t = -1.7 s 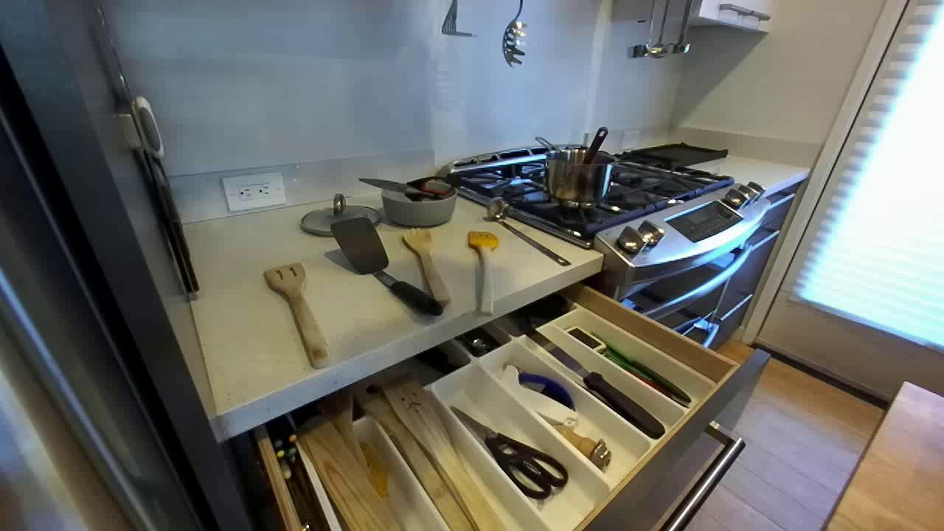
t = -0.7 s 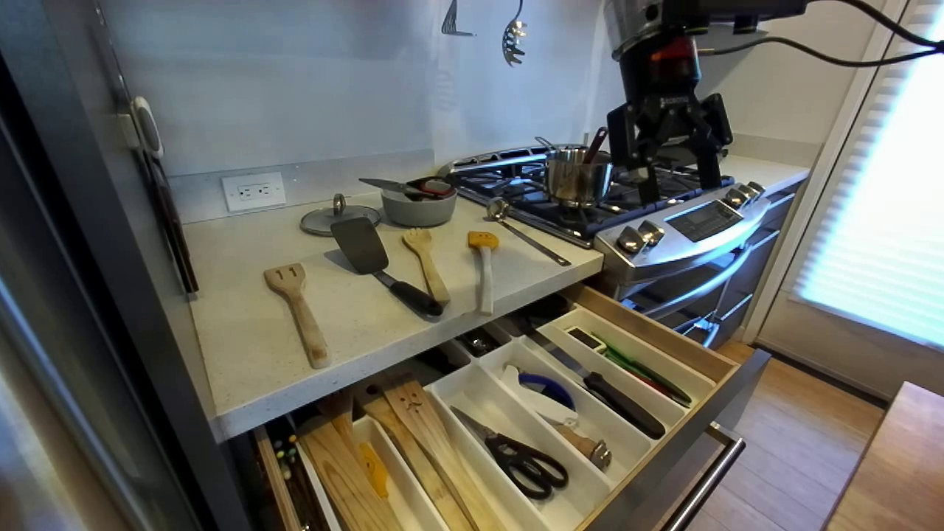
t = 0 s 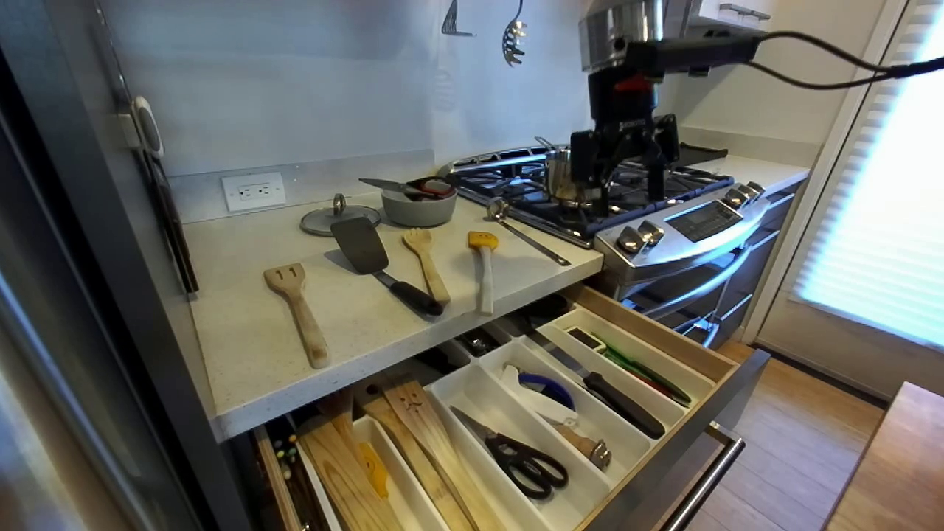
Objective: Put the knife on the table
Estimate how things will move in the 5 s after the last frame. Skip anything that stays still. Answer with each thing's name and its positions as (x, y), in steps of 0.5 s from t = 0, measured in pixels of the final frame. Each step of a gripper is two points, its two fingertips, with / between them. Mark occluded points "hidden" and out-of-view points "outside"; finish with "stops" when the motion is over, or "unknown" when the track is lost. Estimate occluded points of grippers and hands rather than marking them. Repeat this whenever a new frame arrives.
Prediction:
gripper: (655, 201)/(605, 218) (664, 311)/(624, 338) (653, 303)/(617, 331) (662, 322)/(649, 356) (628, 331)/(602, 363) (630, 331)/(606, 362) (642, 332)/(626, 355) (633, 345)/(618, 368) (626, 365)/(614, 383) (618, 364)/(607, 386) (608, 368)/(598, 393)

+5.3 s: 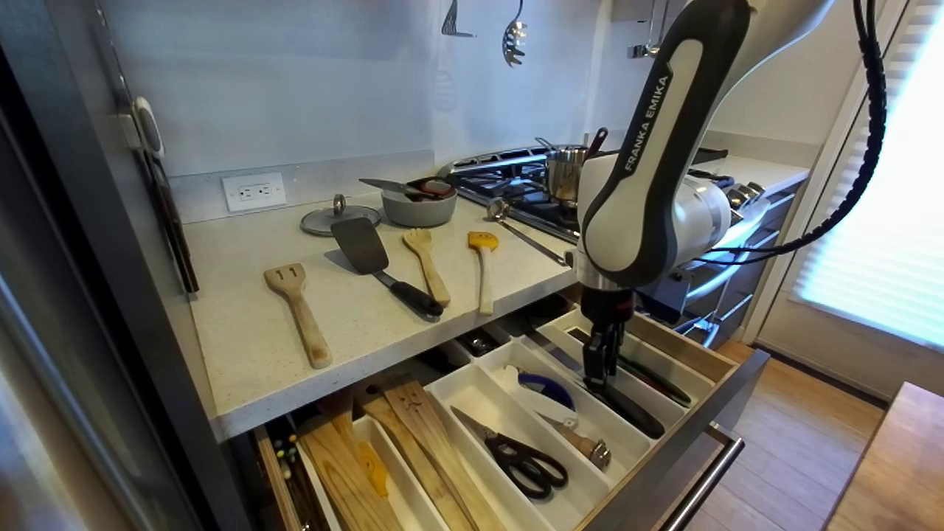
black-handled knife: (597, 383) (597, 383) (597, 383) (597, 381) (608, 366) (639, 340) (645, 298) (621, 246) (581, 202) (545, 211) (533, 225)
gripper: (608, 373)/(600, 392) (616, 375)/(606, 393) (615, 387)/(607, 401) (609, 389)/(602, 398) (614, 369)/(607, 377) (662, 350)/(657, 355) (669, 308)/(668, 311) (630, 247)/(624, 248) (589, 211)/(579, 211) (549, 218)/(536, 217) (541, 234)/(529, 233)

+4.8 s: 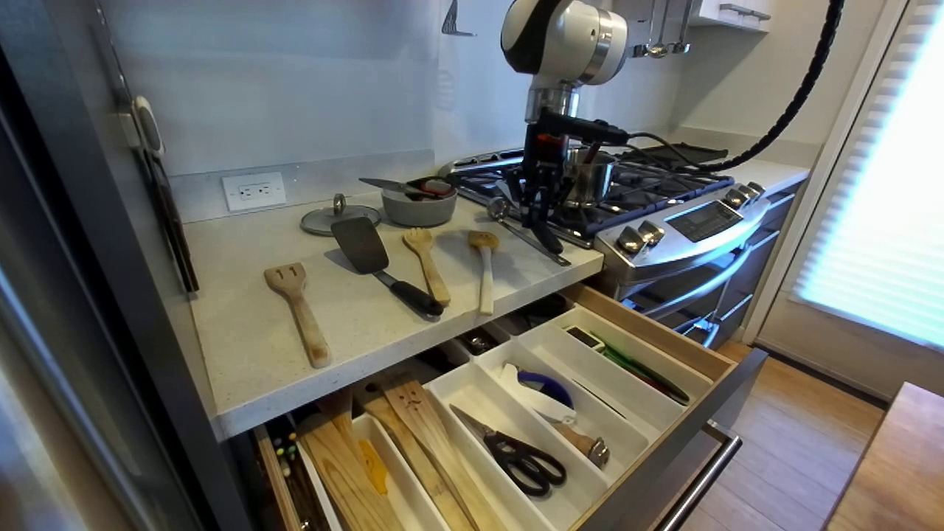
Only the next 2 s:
black-handled knife: (534, 221) (531, 231) (525, 242) (520, 248) (519, 248)
gripper: (542, 229)/(529, 229) (539, 238)/(526, 238) (533, 247)/(521, 247) (533, 252)/(520, 253) (539, 229)/(506, 230)

